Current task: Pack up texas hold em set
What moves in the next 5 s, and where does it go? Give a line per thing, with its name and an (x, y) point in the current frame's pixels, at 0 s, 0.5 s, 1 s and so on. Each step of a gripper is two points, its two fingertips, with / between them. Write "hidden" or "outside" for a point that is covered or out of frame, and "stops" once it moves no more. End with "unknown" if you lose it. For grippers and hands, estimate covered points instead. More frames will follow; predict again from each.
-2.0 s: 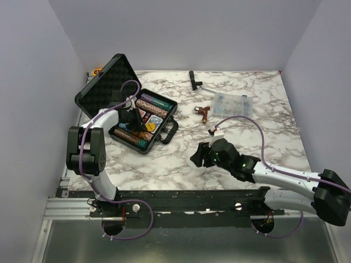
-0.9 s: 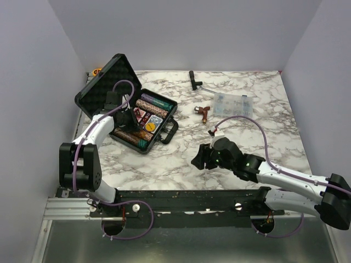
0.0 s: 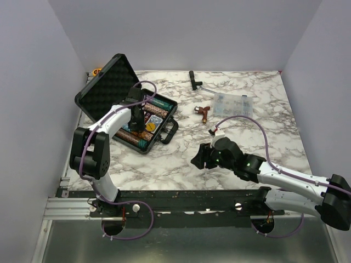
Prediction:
black poker set case: (127, 104) (127, 104) (127, 104) (127, 104) (127, 104) (127, 104) (127, 104) (127, 104) (131, 105) (138, 112) (143, 118)
robot's left gripper: (139, 131)/(142, 131) (139, 131)/(140, 131) (134, 133)/(139, 133) (134, 132)/(138, 132) (137, 134)/(138, 134) (128, 119)/(139, 118) (77, 83)/(100, 76) (73, 85)/(93, 79) (88, 87)/(104, 79) (116, 109)/(128, 102) (132, 116)/(141, 110)
robot's right gripper: (192, 160)/(200, 158) (192, 160)/(200, 158) (192, 161)/(200, 159) (191, 161)/(200, 159) (192, 162)/(200, 160) (191, 162)/(200, 160) (186, 162)/(201, 158) (182, 152)/(197, 150) (179, 149)/(193, 148) (175, 137)/(189, 140) (170, 133)/(180, 138)

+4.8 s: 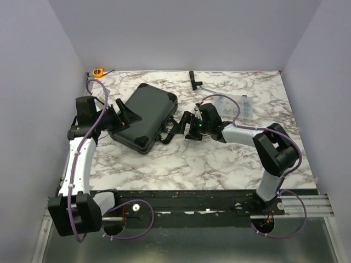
robot's left gripper: (130, 124)/(141, 117) (143, 106)/(149, 102) (146, 118)/(150, 115) (145, 119)/(149, 116) (145, 119)/(149, 116) stops
robot's right gripper: (172, 133)/(185, 138) (170, 133)/(175, 136) (169, 131)/(172, 134) (164, 124)/(166, 125) (161, 122)/(164, 124) (166, 123)/(169, 124) (168, 131)/(168, 131) (167, 132)/(167, 132) (166, 134)/(166, 134) (165, 133)/(165, 133) (169, 125)/(170, 125)

